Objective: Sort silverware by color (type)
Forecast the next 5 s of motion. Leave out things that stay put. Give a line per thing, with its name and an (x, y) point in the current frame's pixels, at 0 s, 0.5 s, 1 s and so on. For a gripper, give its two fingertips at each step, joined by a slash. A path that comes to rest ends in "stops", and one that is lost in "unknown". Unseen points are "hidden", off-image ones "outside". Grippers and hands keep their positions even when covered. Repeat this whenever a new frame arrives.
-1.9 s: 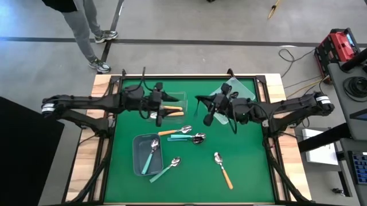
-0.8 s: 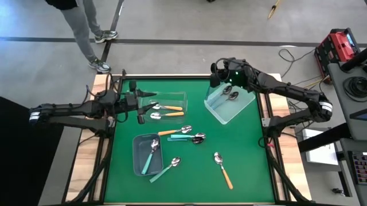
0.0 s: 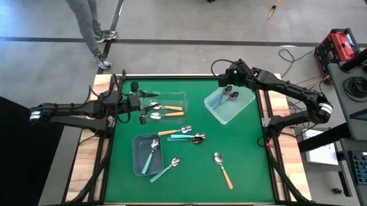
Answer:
blue-handled spoon: (222, 95) (223, 97) (223, 97) (223, 98) (223, 98) (223, 98) (223, 99) (224, 101) (224, 104) stops
robot's right gripper: (228, 77)/(228, 77) (227, 80)/(227, 80) (228, 82)/(228, 82) (229, 86)/(229, 86) stops

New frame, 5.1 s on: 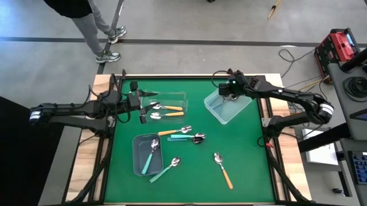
robot's right gripper: (227, 88)/(228, 88) (229, 89)/(230, 89) (227, 90)/(229, 90) (226, 91)/(231, 89) (226, 93)/(231, 91) (226, 94)/(230, 92) (226, 93)/(228, 92) (227, 92)/(227, 92) (229, 88)/(229, 88) (235, 93)/(235, 93) (230, 97)/(230, 97)

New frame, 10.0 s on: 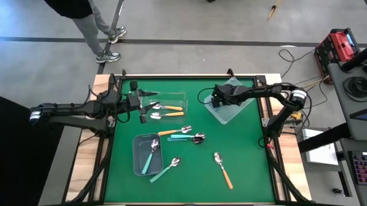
robot's right gripper: (225, 100)/(226, 100) (222, 98)/(222, 98) (224, 99)/(224, 99) (229, 99)/(229, 99) (226, 101)/(227, 101) (226, 102)/(226, 102) (222, 99)/(222, 99) (226, 95)/(230, 95) (229, 93)/(235, 92) stops

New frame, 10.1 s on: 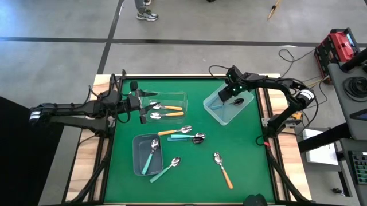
blue-handled spoon: (224, 107) (224, 107) (224, 107) (224, 107) (224, 107) (223, 107) (223, 107) (222, 106) (221, 102) (219, 98) (218, 95)
robot's right gripper: (224, 96)/(227, 94) (225, 95)/(225, 95) (225, 93)/(225, 93) (226, 91)/(226, 91) (226, 92)/(230, 92) (222, 96)/(228, 94) (221, 97)/(226, 95) (222, 96)/(224, 96) (223, 93)/(224, 93) (225, 91)/(226, 91) (227, 82)/(227, 82)

